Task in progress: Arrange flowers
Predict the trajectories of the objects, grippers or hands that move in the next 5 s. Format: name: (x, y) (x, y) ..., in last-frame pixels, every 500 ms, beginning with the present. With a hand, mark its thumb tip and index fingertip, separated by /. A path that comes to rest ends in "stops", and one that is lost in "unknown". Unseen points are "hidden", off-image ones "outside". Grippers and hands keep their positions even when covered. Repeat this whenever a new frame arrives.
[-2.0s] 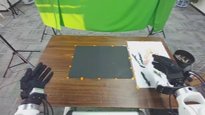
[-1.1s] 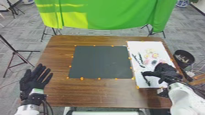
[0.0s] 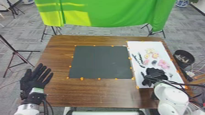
single dark green sprig: (145, 79) hidden (143, 72) hidden hidden hidden hidden hidden hidden (84, 72) (84, 72)
left robot hand: (29, 70)/(41, 64) (29, 70)/(41, 65) (29, 70)/(41, 65) (30, 69)/(42, 64) (33, 67)/(45, 62) (38, 65)/(50, 61) (42, 64)/(53, 59) (42, 63)/(53, 59) (37, 65)/(48, 60) (33, 68)/(44, 62) (32, 69)/(43, 64)
right robot hand: (143, 84)/(148, 75) (145, 82)/(148, 77) (138, 79)/(141, 73) (115, 67)/(118, 62) (97, 62)/(100, 57) (88, 66)/(91, 61) (81, 70)/(83, 64) (80, 69)/(82, 64) (88, 60)/(93, 54) (124, 53)/(132, 46) (158, 65)/(168, 61)

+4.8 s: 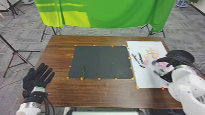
three-branched green sprig: (163, 76) (163, 76) (163, 76) (163, 75) (149, 68) (120, 59) (98, 65) (97, 68) stops
left robot hand: (32, 69)/(43, 63) (32, 70)/(42, 65) (31, 70)/(43, 65) (31, 71)/(43, 66) (32, 71)/(44, 66) (33, 71)/(44, 66) (35, 70)/(47, 66) (40, 68)/(51, 65) (37, 69)/(48, 65) (35, 70)/(46, 66) (32, 70)/(44, 65)
right robot hand: (156, 61)/(166, 56) (161, 70)/(171, 68) (160, 76)/(168, 73) (159, 76)/(164, 74) (149, 69)/(153, 67) (120, 59)/(125, 57) (98, 65)/(101, 63) (96, 69)/(98, 66) (93, 67)/(99, 63) (96, 63)/(103, 56) (118, 55)/(125, 48)

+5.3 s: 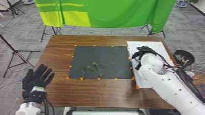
forked dark green sprig: (138, 60) hidden hidden (128, 60) (133, 70) (133, 70) hidden hidden hidden hidden (122, 69)
left robot hand: (31, 69)/(42, 65) (32, 69)/(43, 64) (32, 69)/(44, 64) (33, 69)/(44, 65) (33, 70)/(45, 65) (34, 70)/(45, 66) (36, 71)/(47, 66) (37, 72)/(48, 67) (38, 72)/(49, 68) stops
right robot hand: (132, 57)/(137, 55) (133, 61)/(136, 58) (132, 60)/(135, 58) (129, 58)/(133, 54) (127, 59)/(134, 51) (126, 75)/(131, 67) (125, 70)/(130, 63) (125, 65)/(129, 60) (124, 65)/(127, 59) (121, 70)/(124, 64) (118, 76)/(121, 69)

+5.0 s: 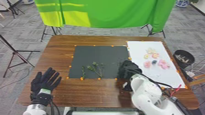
small pink flower: (147, 64) (147, 64) (147, 64) (147, 64) (147, 65) (132, 59) (115, 52) (95, 60) (76, 68) hidden hidden
round blue flower: (154, 63) (154, 63) (154, 63) hidden hidden hidden (149, 59) stops
left robot hand: (40, 72)/(51, 68) (40, 73)/(51, 68) (41, 72)/(52, 68) (42, 70)/(53, 65) (41, 64)/(52, 60) (40, 64)/(51, 59) (38, 65)/(49, 60) (40, 64)/(51, 60) (42, 63)/(52, 59) (42, 63)/(52, 59) (41, 62)/(51, 58)
right robot hand: (118, 76)/(121, 69) (116, 74)/(120, 68) (121, 68)/(125, 62) (142, 63)/(144, 56) (145, 67)/(144, 61) (133, 62)/(132, 56) (116, 54)/(116, 49) (96, 62)/(95, 57) (75, 70)/(74, 65) stops

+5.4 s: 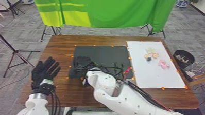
left robot hand: (40, 62)/(51, 57) (37, 64)/(48, 60) (37, 65)/(48, 60) (37, 66)/(48, 62) (37, 67)/(48, 62) (39, 65)/(50, 61) (41, 64)/(52, 60) (44, 62)/(54, 58) stops
right robot hand: (75, 69)/(74, 63) (98, 56)/(98, 48) (148, 59)/(146, 55) (147, 64)/(146, 59) (146, 65)/(145, 60) (125, 65)/(124, 60) (104, 65)/(103, 60) (82, 65)/(82, 61) (82, 66)/(81, 61) (79, 67)/(77, 62) (75, 68)/(72, 63)

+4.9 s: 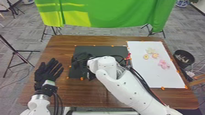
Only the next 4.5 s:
large pink flower: (164, 65) (164, 65) (164, 65) hidden hidden hidden hidden (164, 65) hidden (155, 63)
left robot hand: (43, 63)/(53, 58) (43, 63)/(53, 59) (43, 64)/(53, 59) (42, 64)/(52, 60) (41, 65)/(51, 60) (39, 65)/(50, 61) (38, 65)/(49, 60) (37, 65)/(48, 59) (38, 66)/(49, 61) (39, 66)/(50, 61)
right robot hand: (75, 68)/(72, 63) (75, 70)/(72, 64) (73, 64)/(70, 58) (86, 61)/(88, 53) (100, 57)/(105, 48) (113, 53)/(122, 43) (137, 63)/(144, 54) (158, 71)/(162, 64) (162, 72)/(161, 66) (155, 66)/(153, 62)

